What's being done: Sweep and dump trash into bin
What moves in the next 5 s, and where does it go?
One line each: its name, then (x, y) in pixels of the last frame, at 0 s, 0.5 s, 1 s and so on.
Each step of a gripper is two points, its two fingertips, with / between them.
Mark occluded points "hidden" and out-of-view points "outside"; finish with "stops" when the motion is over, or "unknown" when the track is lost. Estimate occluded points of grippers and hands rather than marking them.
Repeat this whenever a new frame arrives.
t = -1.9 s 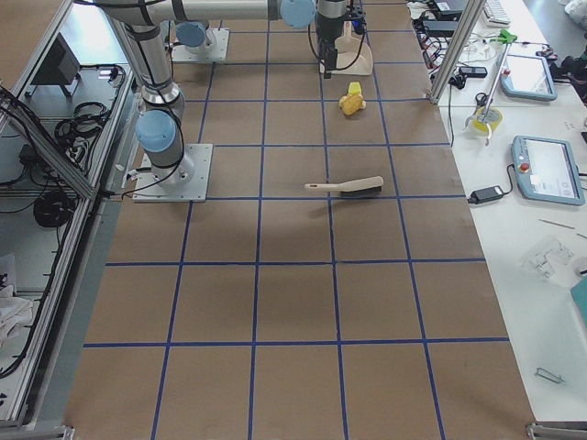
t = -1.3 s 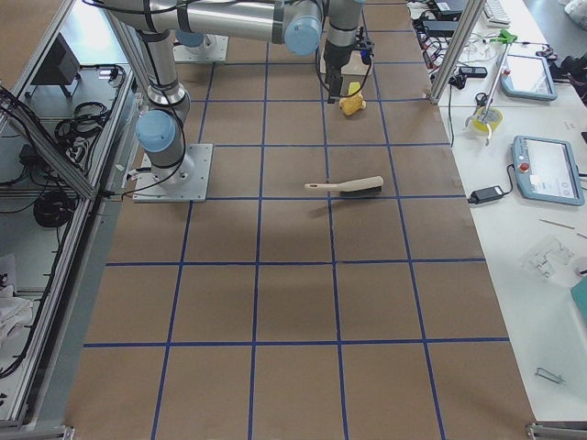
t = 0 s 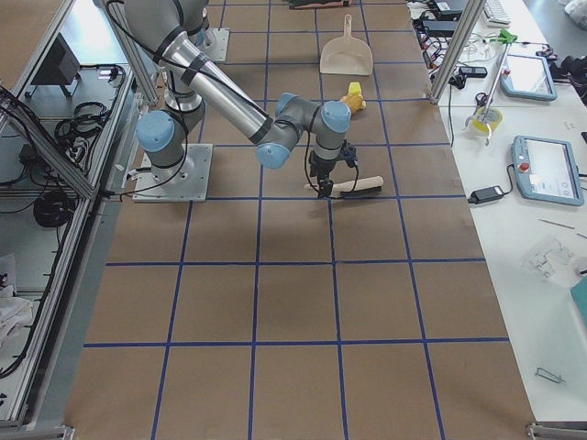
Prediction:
beige hand brush with black bristles: (349, 187) (350, 186) (353, 176) (357, 161) (360, 144) (358, 119) (355, 114) (352, 110) stops
robot's left gripper: outside/(346, 9) (363, 4)/(352, 15) (367, 9)/(352, 18) (367, 14)/(349, 18) (360, 23)/(343, 26) (358, 29)/(340, 30) (357, 31)/(339, 31) (355, 33)/(339, 33) (350, 36)/(343, 35) stops
robot's right gripper: (313, 177)/(320, 198) (313, 186)/(318, 197) (319, 186)/(321, 192) (319, 161)/(321, 166) (327, 134)/(328, 138) (325, 109)/(325, 112) (321, 102)/(321, 105) stops

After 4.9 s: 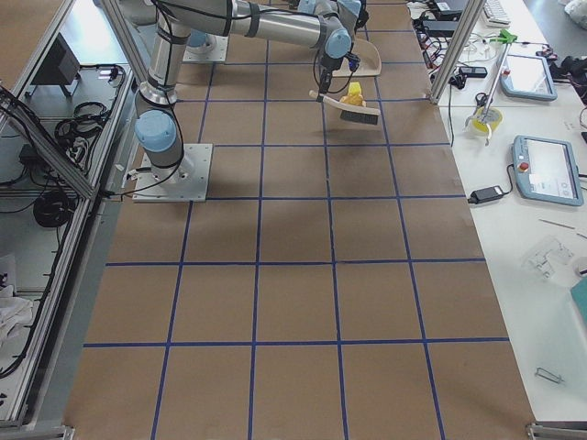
beige hand brush with black bristles: (350, 109) (350, 111) (349, 111) (349, 105) (349, 99) (349, 94) (349, 89) (346, 84) (344, 77) (344, 71) (343, 64)
yellow sponge: (354, 90) (354, 90) (355, 89) (359, 85) (362, 82) (366, 79) (371, 76) (374, 73) (375, 71) stops
golden bread piece: (352, 104) (352, 104) (353, 102) (354, 97) (355, 92) (356, 86) (355, 80) (354, 74) (352, 69) (351, 65) (350, 62)
robot's right gripper: (319, 100)/(319, 102) (318, 101)/(318, 104) (317, 102)/(317, 105) (317, 98)/(317, 101) (318, 92)/(317, 96) (321, 86)/(320, 90) (320, 83)/(319, 87) (316, 80)/(315, 84) (314, 74)/(314, 78) (314, 66)/(314, 70) (313, 56)/(313, 61)

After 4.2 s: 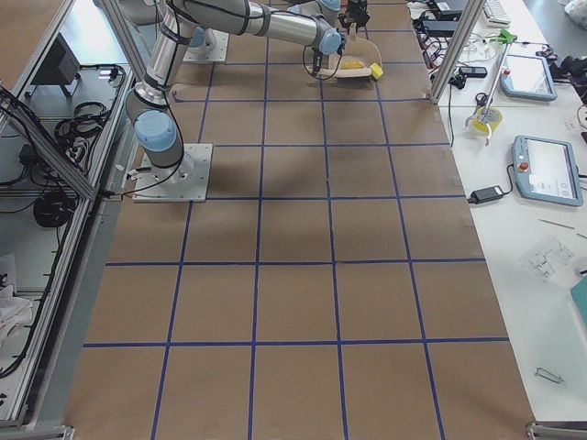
beige hand brush with black bristles: (344, 75) (344, 68) (343, 61) (341, 63) (339, 75) (347, 104) (355, 133) (359, 155) (356, 165) (353, 174) (351, 181)
beige dustpan: (356, 54) (356, 54) (356, 54) (356, 54) (356, 52) (358, 45) (359, 38) (360, 33) hidden hidden hidden
yellow sponge: (376, 71) (375, 68) (373, 66) (372, 65) (372, 64) (374, 57) (376, 50) (377, 45) hidden hidden hidden
golden bread piece: (352, 67) (351, 64) (350, 61) (349, 59) (350, 58) (351, 51) (353, 43) (354, 38) hidden hidden hidden
robot's left gripper: (354, 35)/(348, 36) (355, 35)/(348, 36) (355, 35)/(348, 36) (355, 35)/(348, 36) (355, 35)/(348, 36) (355, 34)/(349, 35) (357, 27)/(351, 28) (359, 8)/(352, 9) outside outside outside
robot's right gripper: (314, 72)/(314, 76) (314, 63)/(313, 67) (314, 53)/(313, 57) (313, 52)/(312, 56) (309, 63)/(308, 67) (319, 80)/(317, 84) (325, 112)/(323, 117) (324, 157)/(324, 162) (316, 174)/(316, 180) stops

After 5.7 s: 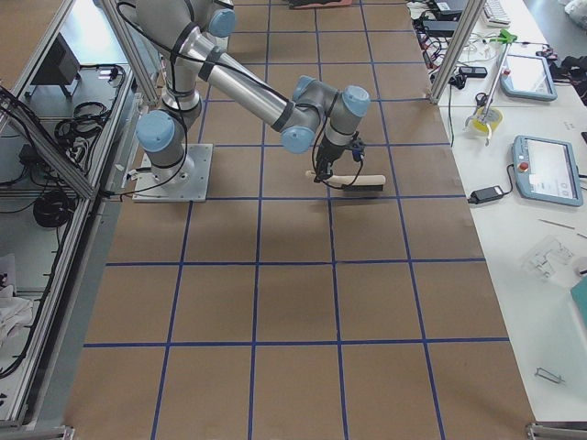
beige dustpan: hidden hidden hidden hidden hidden hidden hidden (353, 4) (359, 22) (363, 39) (359, 43)
robot's left gripper: outside outside outside outside outside outside outside outside (361, 0)/(354, 1) (364, 25)/(357, 25) (360, 27)/(353, 27)
robot's right gripper: (316, 177)/(316, 182) (316, 178)/(316, 183) (316, 178)/(317, 184) (318, 174)/(319, 187) (321, 143)/(323, 163) (314, 104)/(315, 124) (316, 67)/(317, 86) (312, 49)/(314, 67) stops

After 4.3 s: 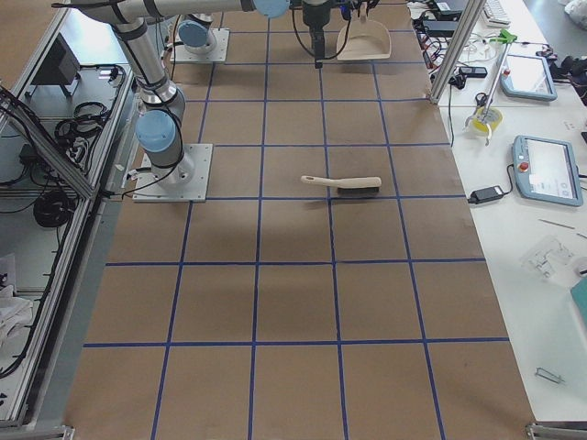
beige dustpan: (364, 38) (361, 41) (357, 45) (353, 49) stops
robot's left gripper: (365, 19)/(358, 19) (362, 27)/(356, 27) (356, 27)/(349, 27) (354, 27)/(347, 27) (354, 27)/(345, 27) (362, 18)/(346, 19) outside outside outside outside outside

